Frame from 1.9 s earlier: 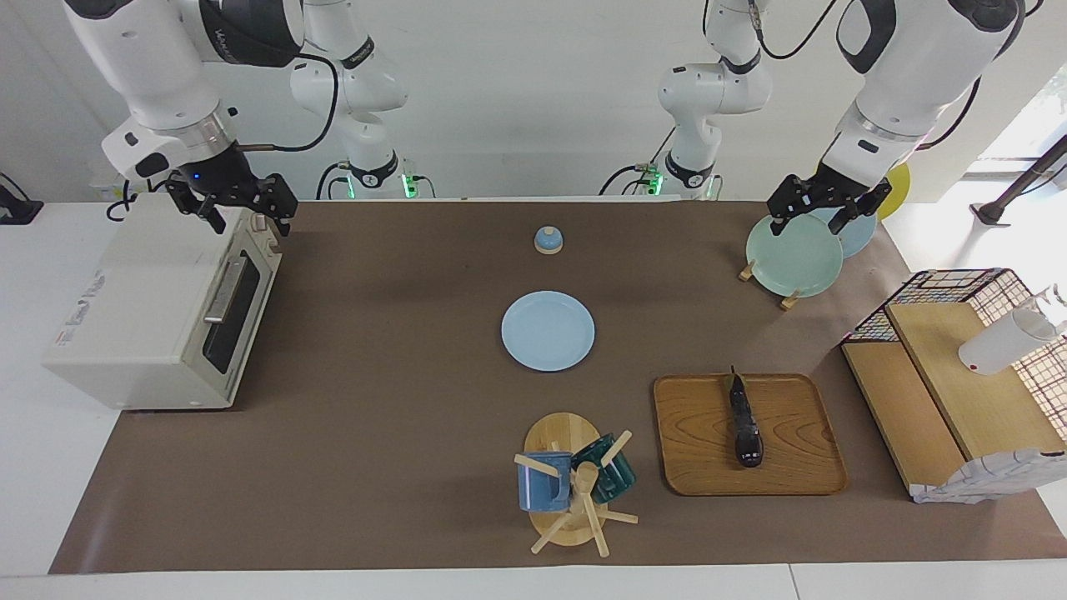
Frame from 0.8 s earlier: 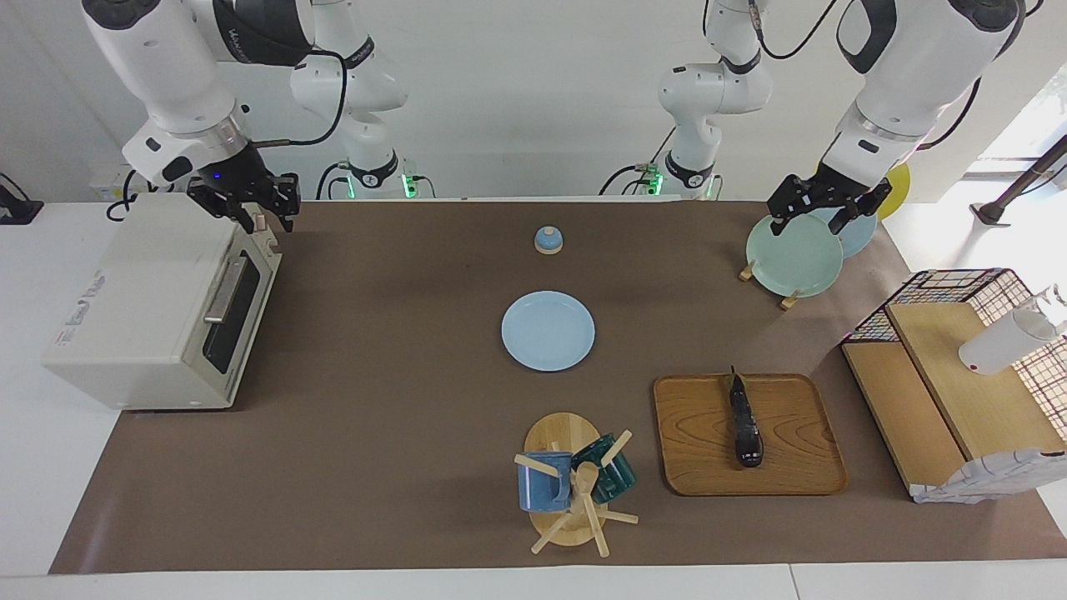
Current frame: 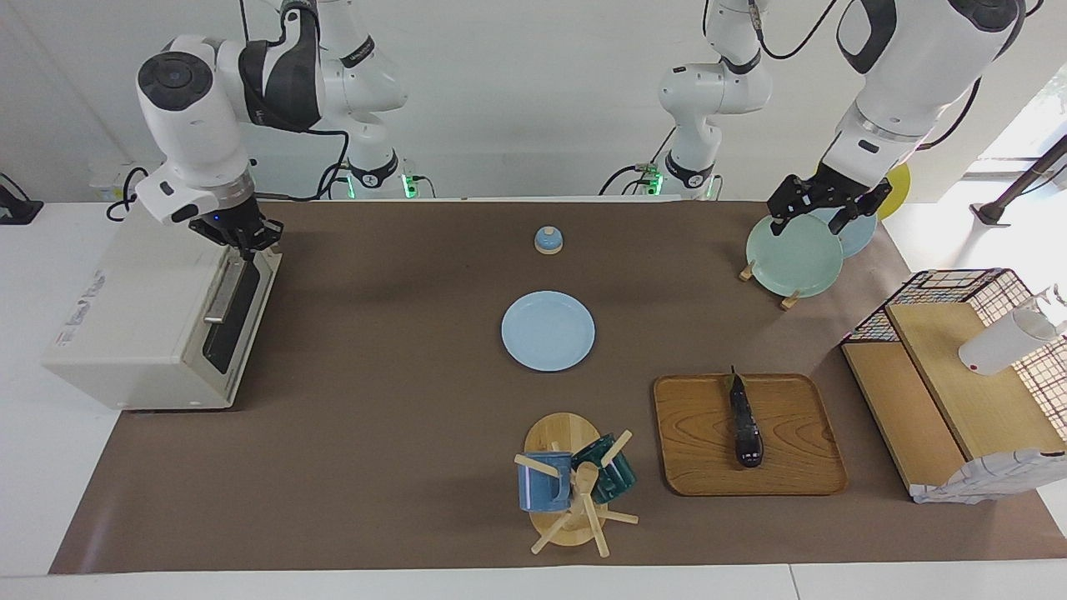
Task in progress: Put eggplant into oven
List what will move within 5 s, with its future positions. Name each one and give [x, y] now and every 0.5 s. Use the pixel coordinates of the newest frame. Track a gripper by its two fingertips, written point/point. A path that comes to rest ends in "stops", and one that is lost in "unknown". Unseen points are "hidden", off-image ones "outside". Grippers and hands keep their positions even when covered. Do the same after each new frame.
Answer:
toaster oven door: [235, 315] [235, 315] [237, 315] [247, 315] [279, 328] [285, 332] stops
robot's left gripper: [779, 231]/[833, 229] [779, 231]/[833, 229] [775, 231]/[830, 229] [778, 231]/[832, 229] [778, 231]/[832, 229] [778, 232]/[833, 230] [767, 299]/[820, 297] [747, 385]/[797, 388] [727, 414]/[775, 418] [722, 414]/[769, 421] [724, 418]/[761, 425]
robot's right gripper: [246, 260]/[246, 260] [224, 274]/[224, 274] [227, 280]/[228, 280] [275, 292]/[275, 292] [324, 322]/[324, 322] [333, 329]/[334, 329] [339, 331]/[340, 331] [356, 329]/[357, 329] [349, 304]/[364, 304] [300, 251]/[354, 251] [295, 244]/[350, 243]

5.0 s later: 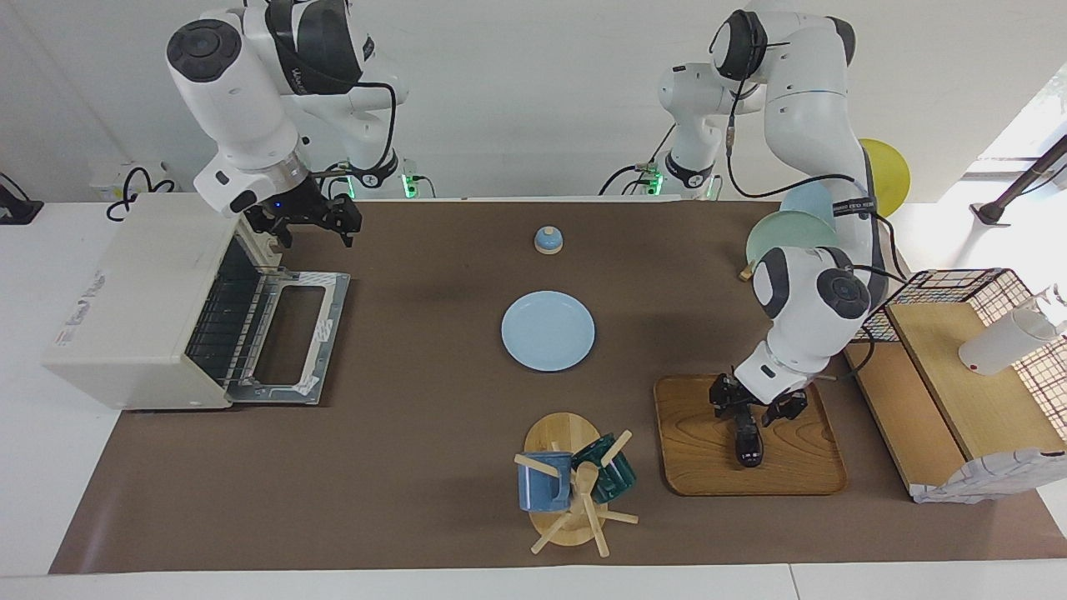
dark purple eggplant: [745, 423] [741, 423] [742, 387] [649, 325] [562, 303] [552, 318] [553, 327] stops
robot's left gripper: [725, 419]/[759, 425] [733, 421]/[751, 425] [732, 384]/[750, 387] [630, 319]/[648, 320] [551, 306]/[568, 307] [542, 321]/[558, 322] [535, 320]/[573, 322] [594, 317]/[641, 315] [725, 280]/[777, 280] [749, 232]/[802, 232] [746, 225]/[799, 225]
robot's right gripper: [296, 244]/[352, 243] [292, 233]/[349, 231] [285, 233]/[342, 232] [286, 233]/[344, 232] [286, 233]/[344, 231] [287, 233]/[344, 231] [288, 233]/[345, 231] [289, 234]/[347, 233] [381, 251]/[437, 244] [517, 291]/[567, 282] [575, 325]/[622, 319]

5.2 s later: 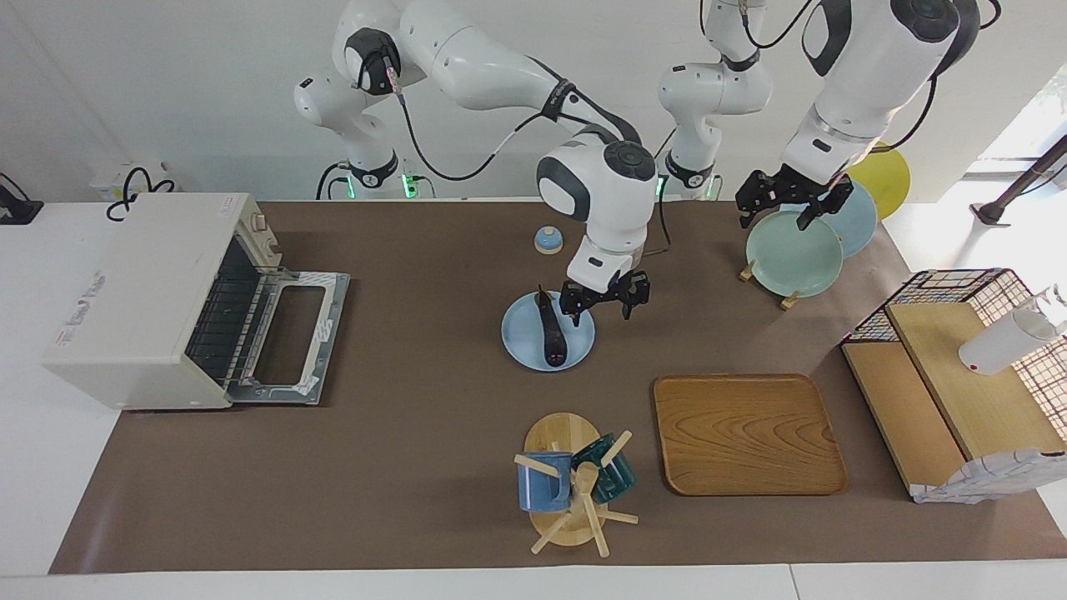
dark purple eggplant: [554, 330] [554, 330] [554, 330] [551, 330] [533, 329] [472, 318] [358, 305] [284, 305] [239, 308] stops
light blue plate: [549, 330] [549, 330] [549, 330] [546, 330] [531, 330] [478, 316] [363, 303] [286, 303] [242, 305] [228, 309] [224, 311]
robot's left gripper: [749, 224]/[803, 225] [762, 224]/[819, 225] [757, 230]/[813, 232] [762, 232]/[817, 232] stops
robot's right gripper: [585, 330]/[630, 323] [592, 334]/[622, 328] [588, 333]/[606, 330] [587, 330]/[592, 330] [568, 322]/[569, 322] [503, 310]/[504, 310] [405, 307]/[406, 307] [322, 302]/[323, 302] [287, 300]/[289, 300] [271, 304]/[273, 304] [265, 306]/[283, 305]

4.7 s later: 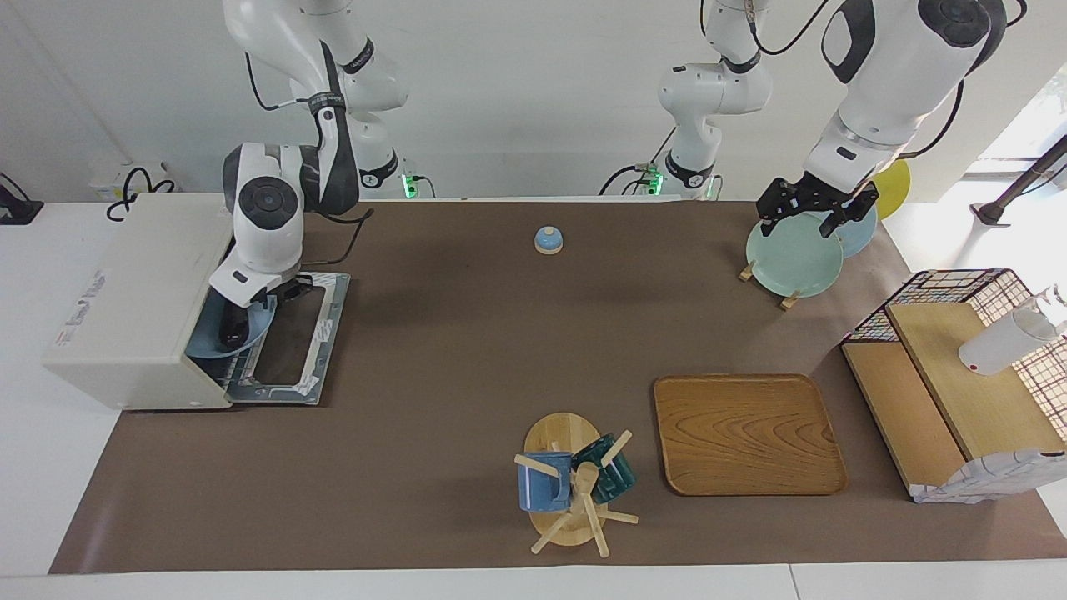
toaster oven door: [288, 337] [288, 337] [288, 337] [288, 337] [282, 332] [271, 324] [259, 317] [243, 316] stops
light blue plate: [223, 310] [225, 311] [225, 312] [225, 312] [221, 311] [214, 310] [206, 308] [197, 308] stops
robot's right gripper: [265, 306]/[274, 305] [273, 308]/[294, 306] [332, 318]/[332, 318] [345, 336]/[345, 336] [341, 336]/[341, 336] [337, 333]/[338, 333] [278, 300]/[278, 300] [231, 281]/[232, 281] [234, 260]/[241, 259] [239, 250]/[281, 242] [231, 239]/[292, 228]

